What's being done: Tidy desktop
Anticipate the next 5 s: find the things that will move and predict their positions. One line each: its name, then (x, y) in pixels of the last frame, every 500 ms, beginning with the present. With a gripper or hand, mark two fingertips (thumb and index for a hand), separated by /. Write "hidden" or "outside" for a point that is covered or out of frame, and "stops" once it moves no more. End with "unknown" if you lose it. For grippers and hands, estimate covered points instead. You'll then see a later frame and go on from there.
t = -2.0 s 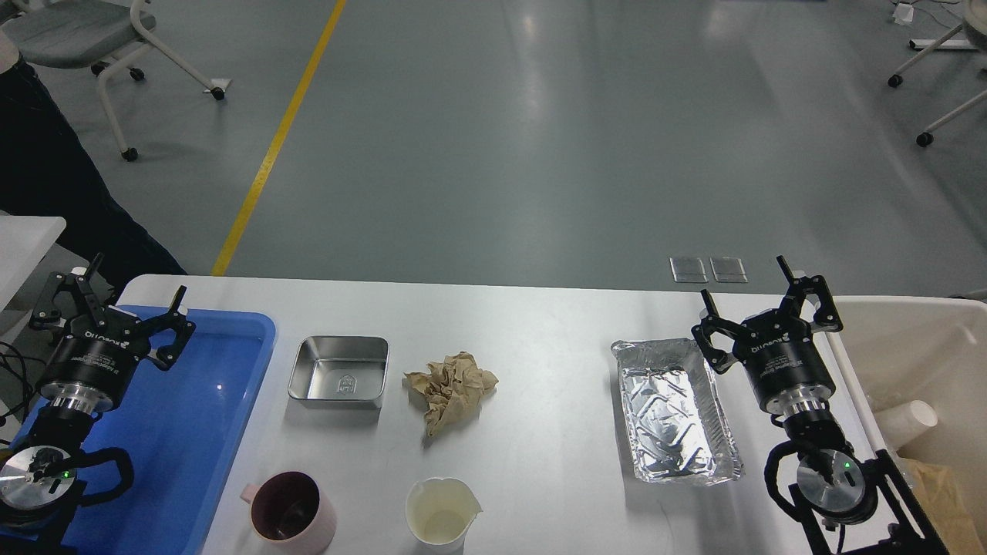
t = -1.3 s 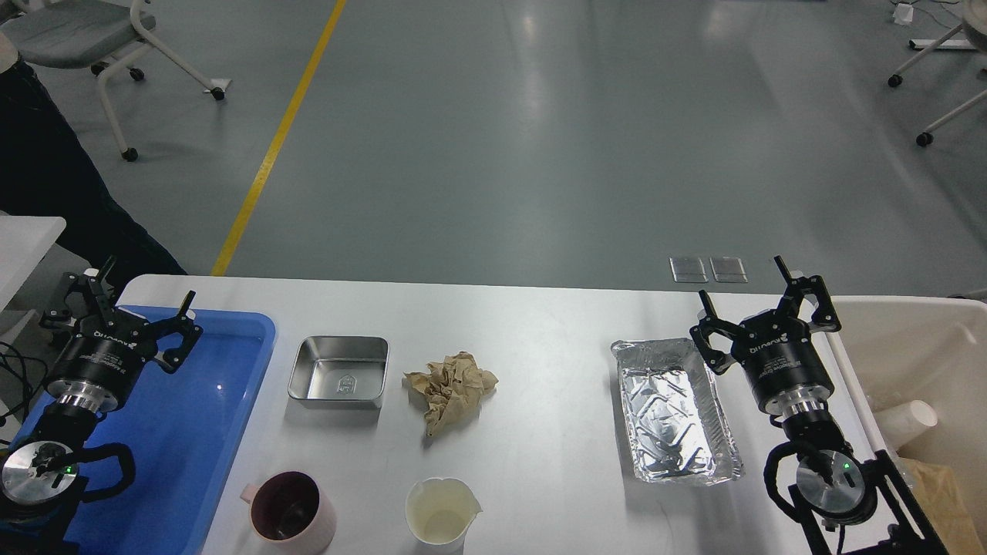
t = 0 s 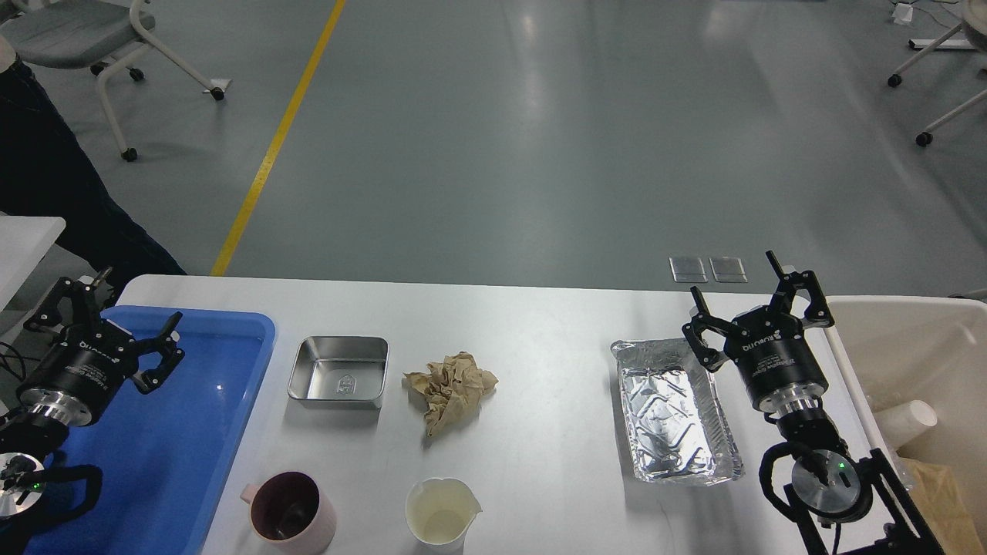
robot's left gripper: (119, 273)/(181, 314) (94, 270)/(132, 329) (43, 302)/(37, 363) (90, 283)/(66, 331) (95, 295)/(71, 343) (95, 299)/(74, 347) (110, 327)/(89, 376) (175, 419)/(145, 468) (237, 471)/(195, 506) (280, 505)/(235, 539) (285, 522)/(267, 536)

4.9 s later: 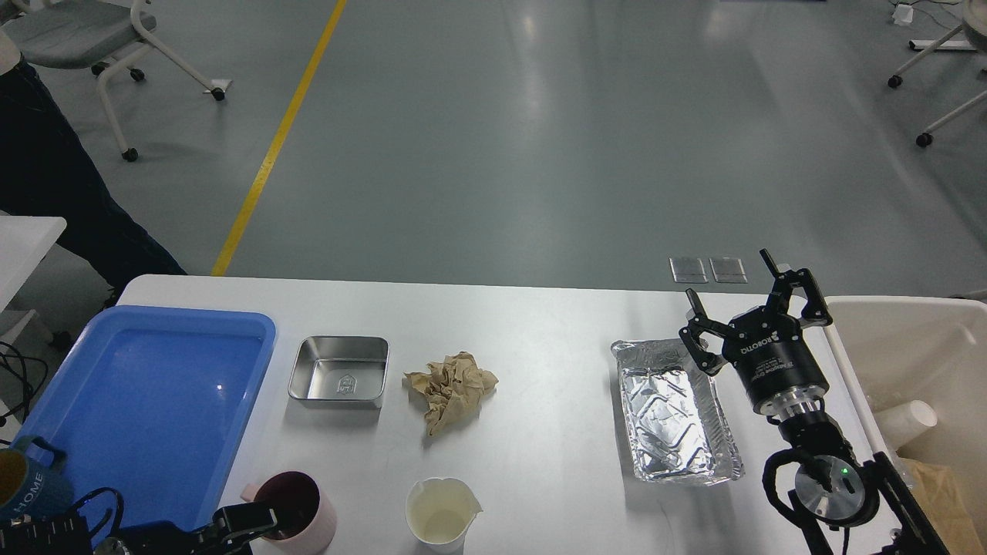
pink mug: (290, 513) (324, 518) (332, 515) (337, 512) (347, 521) (356, 530) (364, 538) stops
human hand: outside outside outside outside outside outside outside outside (214, 150)/(228, 160) (232, 129)/(243, 139) (246, 113)/(254, 121)
robot's left gripper: (287, 519)/(264, 538) (276, 528)/(274, 529) (277, 526)/(277, 526) (296, 508)/(278, 522) (298, 494)/(264, 522) (173, 378)/(134, 401) (120, 343)/(75, 364) (228, 434)/(189, 452) (355, 502)/(317, 505) (352, 525)/(314, 525) (350, 549)/(323, 547)

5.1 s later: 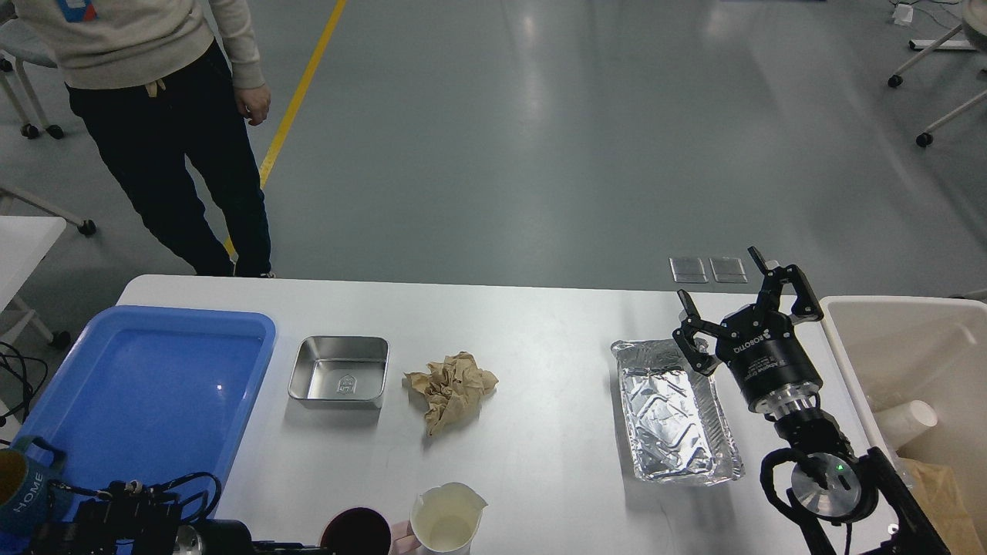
pink mug: (364, 538) (345, 552) (340, 548) (318, 513) (210, 400) (214, 408) (165, 460) (145, 487) stops
robot's left gripper: (345, 550)/(324, 549) outside (317, 553)/(317, 553) (237, 445)/(237, 445) (178, 391)/(178, 391) (178, 403)/(178, 403) (127, 458)/(127, 458) (103, 485)/(103, 485) (68, 502)/(68, 502) (101, 502)/(71, 506) (124, 478)/(58, 489)
robot's right gripper: (748, 242)/(684, 282) (746, 243)/(682, 282) (745, 242)/(681, 280) (738, 241)/(674, 279) (734, 239)/(670, 278) stops

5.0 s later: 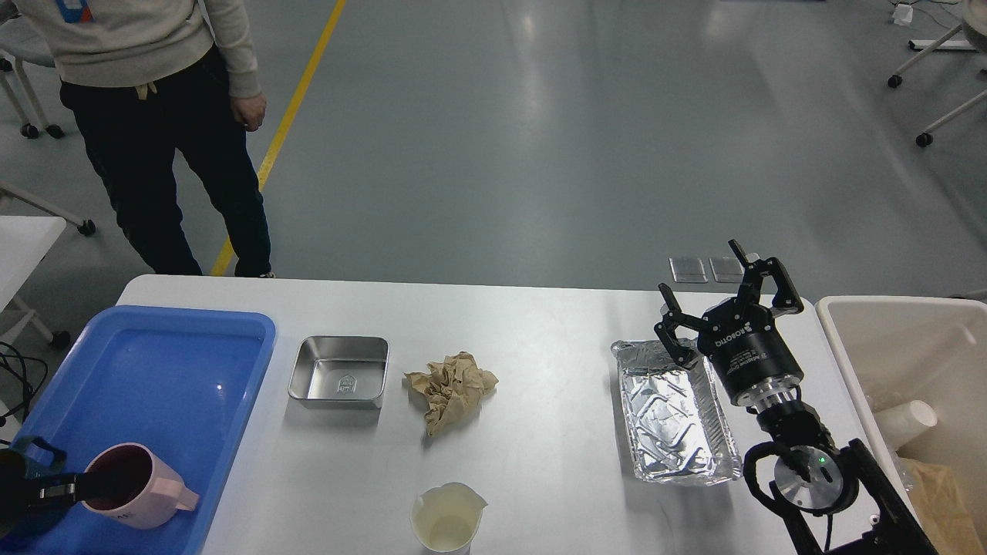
robot's left gripper: (124, 478)/(59, 489) (126, 469)/(60, 480) (154, 340)/(97, 351) (166, 287)/(115, 301) (157, 278)/(109, 298) (157, 280)/(110, 300) (155, 289)/(106, 309) (147, 264)/(97, 285) (149, 266)/(99, 287) (147, 282)/(97, 304) (160, 309)/(110, 333)

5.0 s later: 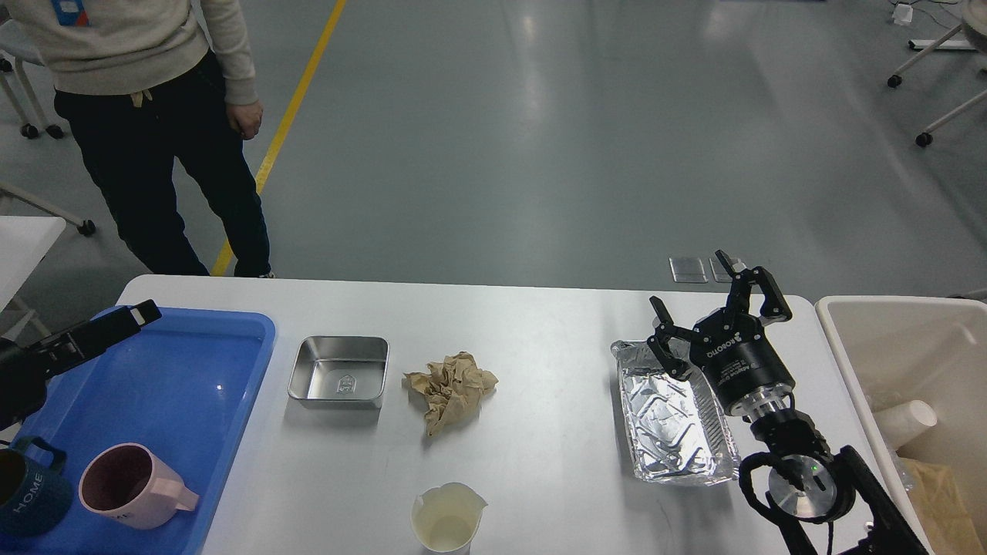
small stainless steel tray: (339, 372) (339, 372) (339, 372) (339, 372) (339, 372) (339, 372) (350, 382) (356, 379) (360, 376) (364, 372) (356, 359)
robot's left gripper: (157, 305)/(106, 328) (232, 333)/(185, 355) (289, 351)/(242, 368) (303, 365)/(258, 381) (312, 366)/(270, 376) (308, 378)/(270, 388) (306, 386)/(295, 390) (321, 372)/(316, 373) (320, 357)/(317, 358) (321, 361)/(321, 361) (314, 353)/(314, 353)

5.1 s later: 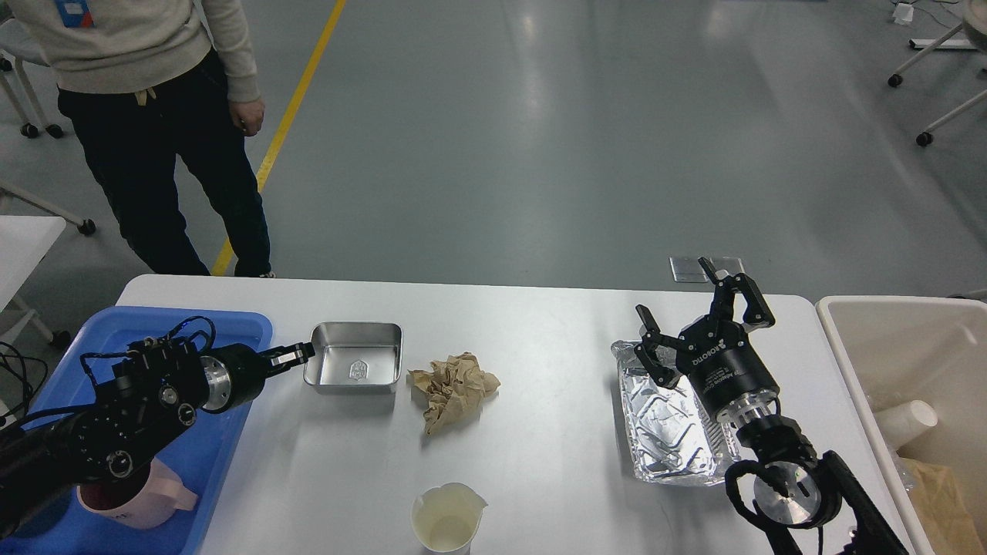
small stainless steel tray: (353, 356) (317, 307) (224, 276) (182, 273) (169, 332) (165, 364) (167, 375) (185, 375) stops
robot's left gripper: (309, 347)/(309, 347) (272, 299)/(272, 299) (163, 264)/(163, 264) (121, 262)/(121, 262) (112, 322)/(112, 322) (107, 361)/(107, 361) (113, 371)/(110, 373) (154, 345)/(106, 376) (108, 215)/(104, 270) (164, 173)/(213, 222) (133, 207)/(202, 242)
robot's right gripper: (698, 253)/(642, 296) (695, 249)/(639, 292) (679, 247)/(624, 292) (676, 248)/(622, 293) (677, 248)/(622, 293) (678, 251)/(624, 295) (675, 253)/(622, 297) (676, 255)/(623, 299) (676, 253)/(623, 298) (687, 255)/(635, 300) (690, 254)/(639, 300)

